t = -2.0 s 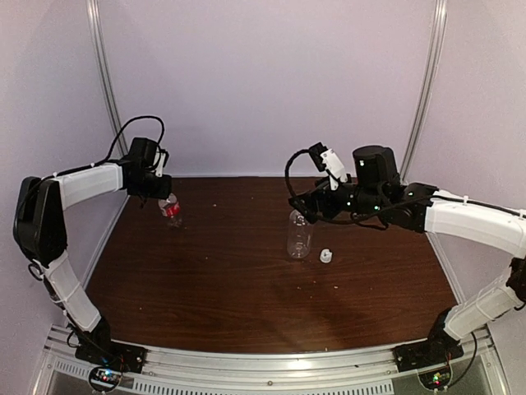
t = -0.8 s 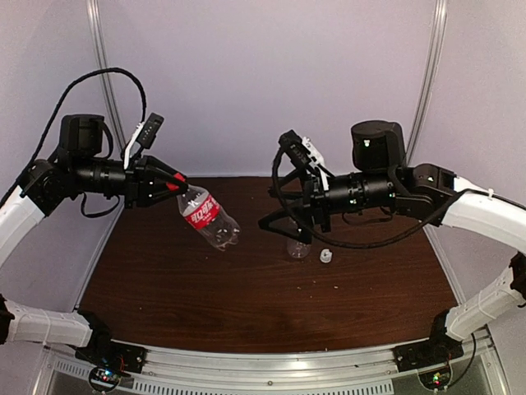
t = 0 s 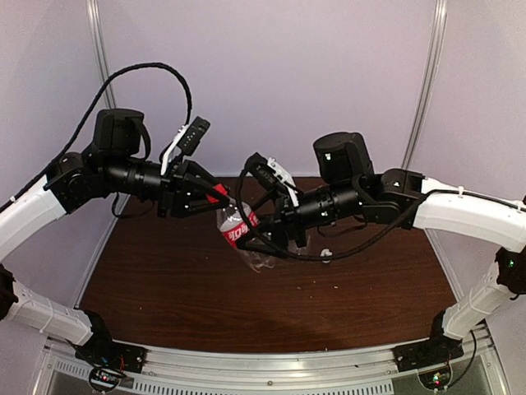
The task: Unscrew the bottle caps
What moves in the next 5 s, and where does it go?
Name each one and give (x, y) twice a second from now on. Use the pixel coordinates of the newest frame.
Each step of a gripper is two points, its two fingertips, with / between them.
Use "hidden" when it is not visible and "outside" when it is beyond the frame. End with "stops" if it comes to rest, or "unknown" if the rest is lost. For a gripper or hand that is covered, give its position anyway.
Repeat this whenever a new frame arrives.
clear cola bottle with red label: (242, 234) (241, 233) (247, 245) (246, 240) (246, 240) (247, 238) (253, 220) (256, 220) (255, 235) (254, 246) (253, 249)
red bottle cap: (217, 193) (217, 193) (226, 205) (227, 197) (227, 197) (228, 195) (231, 180) (233, 181) (236, 196) (233, 204) (232, 205)
robot's left gripper: (229, 193)/(228, 202) (228, 189)/(228, 201) (219, 175)/(215, 198) (233, 179)/(226, 194) (235, 185)/(230, 194) (237, 187)/(233, 194) (235, 170)/(241, 171) (225, 167)/(238, 171) (220, 166)/(225, 190) (248, 195)/(244, 215) (249, 196)/(245, 213)
robot's right gripper: (237, 245)/(244, 219) (233, 247)/(236, 232) (241, 262)/(240, 247) (240, 258)/(237, 242) (240, 258)/(237, 243) (241, 255)/(240, 239) (241, 229)/(251, 213) (244, 227)/(254, 211) (250, 253)/(247, 235) (251, 265)/(243, 249) (251, 265)/(242, 248)

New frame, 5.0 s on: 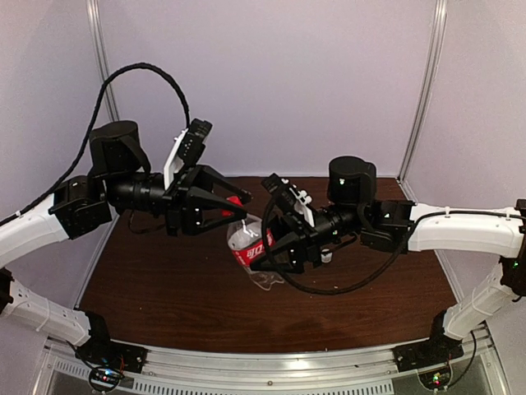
clear cola bottle with red label: (253, 249) (253, 249) (253, 249) (256, 240) (262, 223) (267, 220) (264, 239) (261, 244) (261, 243) (260, 242) (257, 228)
red bottle cap: (233, 205) (231, 207) (231, 208) (234, 200) (239, 185) (247, 182) (245, 199) (240, 202) (241, 201) (241, 199) (237, 187)
robot's left gripper: (249, 197)/(245, 213) (245, 192)/(241, 206) (246, 194)/(243, 206) (247, 188)/(246, 199) (245, 168)/(253, 169) (222, 158)/(236, 169) (239, 177)/(235, 201) (255, 197)/(250, 209) (254, 195)/(249, 208) (251, 194)/(247, 204) (245, 182)/(246, 188)
robot's right gripper: (251, 265)/(242, 248) (251, 266)/(242, 249) (251, 266)/(242, 249) (250, 257)/(245, 240) (251, 227)/(260, 212) (260, 224)/(268, 209) (260, 255)/(255, 238) (258, 260)/(250, 244) (258, 259)/(250, 243) (258, 258)/(250, 242) (251, 243)/(250, 227)

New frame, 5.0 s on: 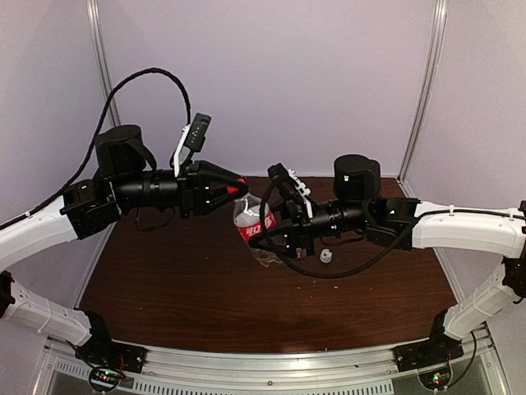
clear cola bottle with red label: (257, 228) (261, 219) (262, 231) (261, 234) (259, 231) (258, 222) (266, 219) (266, 234) (263, 238) (263, 237) (263, 221)
red bottle cap: (237, 187) (238, 184) (240, 196) (240, 197) (238, 191) (236, 182) (248, 181) (249, 193) (248, 195) (247, 194) (246, 180)
robot's left gripper: (244, 181)/(246, 186) (241, 178)/(248, 180) (220, 167)/(230, 182) (243, 189)/(240, 212) (249, 199)/(246, 209) (240, 175)/(247, 177) (235, 170)/(251, 177) (241, 172)/(242, 191) (256, 185)/(252, 199) (255, 183)/(253, 192) (243, 171)/(250, 173)
robot's right gripper: (250, 241)/(250, 225) (251, 231)/(258, 215) (255, 242)/(257, 226) (258, 263)/(250, 247) (258, 262)/(248, 247) (247, 231)/(252, 216) (257, 229)/(263, 215) (260, 251)/(254, 235) (262, 254)/(252, 239) (261, 252)/(252, 237) (252, 229)/(257, 216)

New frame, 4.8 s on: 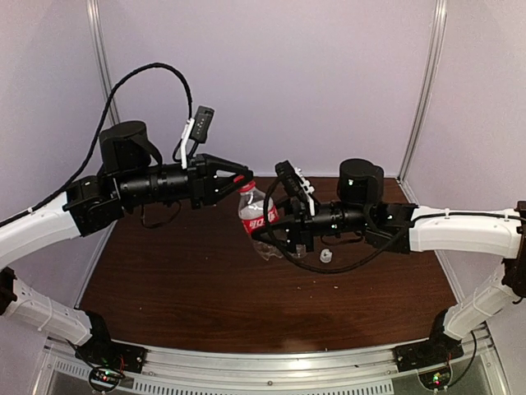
clear cola bottle with red label: (261, 222) (267, 217) (268, 223) (266, 234) (265, 243) (264, 240) (263, 221) (271, 215) (266, 241) (262, 245) (262, 239)
red bottle cap: (243, 180) (251, 180) (252, 185) (249, 194) (246, 201) (244, 198) (243, 182) (255, 176) (246, 203) (242, 205) (243, 199)
robot's left gripper: (247, 171)/(251, 175) (243, 171)/(251, 172) (222, 155)/(236, 167) (240, 172)/(235, 198) (254, 183)/(249, 200) (256, 193)/(252, 204) (249, 175)/(254, 179) (242, 167)/(256, 176) (249, 174)/(241, 197) (254, 192)/(245, 210) (253, 195)/(246, 211)
robot's right gripper: (253, 233)/(255, 219) (252, 228)/(259, 214) (259, 240)/(261, 225) (262, 260)/(253, 245) (263, 258)/(253, 244) (262, 257)/(252, 243) (254, 233)/(258, 217) (260, 227)/(265, 211) (261, 258)/(256, 241) (260, 262)/(251, 246) (260, 260)/(251, 245)

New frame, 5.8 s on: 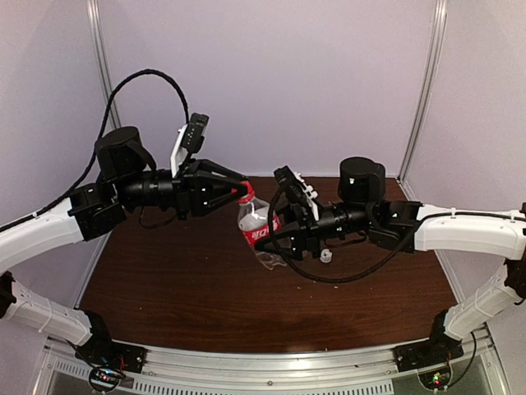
clear cola bottle with red label: (261, 230) (266, 219) (267, 229) (264, 243) (264, 240) (263, 231) (262, 222) (259, 236) (257, 245) (258, 236) (262, 220)
red bottle cap: (243, 191) (248, 180) (248, 190) (244, 204) (243, 200) (244, 192) (244, 185) (240, 197) (238, 204) (241, 193) (244, 180)
robot's left gripper: (247, 182)/(247, 189) (244, 174)/(253, 177) (244, 176)/(247, 196) (256, 191)/(249, 208) (254, 192)/(251, 201) (241, 170)/(247, 172) (235, 166)/(250, 172) (234, 159)/(233, 178) (247, 182)/(238, 201) (246, 187)/(243, 196) (245, 170)/(252, 172)
robot's right gripper: (255, 244)/(254, 229) (256, 229)/(262, 214) (260, 246)/(258, 229) (261, 261)/(253, 245) (261, 259)/(252, 243) (248, 229)/(255, 214) (251, 228)/(258, 213) (254, 253)/(251, 235) (255, 260)/(247, 244) (254, 252)/(247, 236) (251, 225)/(258, 211)

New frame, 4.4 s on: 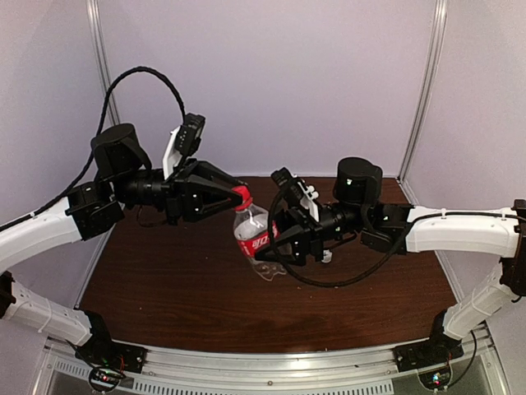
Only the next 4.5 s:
clear cola bottle with red label: (258, 239) (261, 222) (263, 218) (261, 231) (261, 242) (261, 235) (261, 219) (263, 224) (274, 224) (270, 233)
red bottle cap: (241, 196) (243, 182) (245, 180) (244, 191) (243, 199) (243, 193) (239, 189) (223, 248) (154, 274) (142, 269)
robot's left gripper: (246, 189)/(242, 198) (245, 170)/(251, 172) (245, 172)/(261, 180) (241, 166)/(245, 183) (253, 186)/(247, 202) (253, 185)/(252, 192) (244, 173)/(253, 175) (244, 167)/(257, 179) (223, 171)/(237, 189) (171, 195)/(198, 203)
robot's right gripper: (255, 254)/(247, 239) (251, 225)/(257, 210) (253, 228)/(259, 214) (256, 249)/(253, 233) (258, 257)/(249, 242) (256, 250)/(249, 235) (250, 228)/(257, 215) (254, 238)/(256, 222) (266, 242)/(268, 227) (263, 247)/(266, 233)

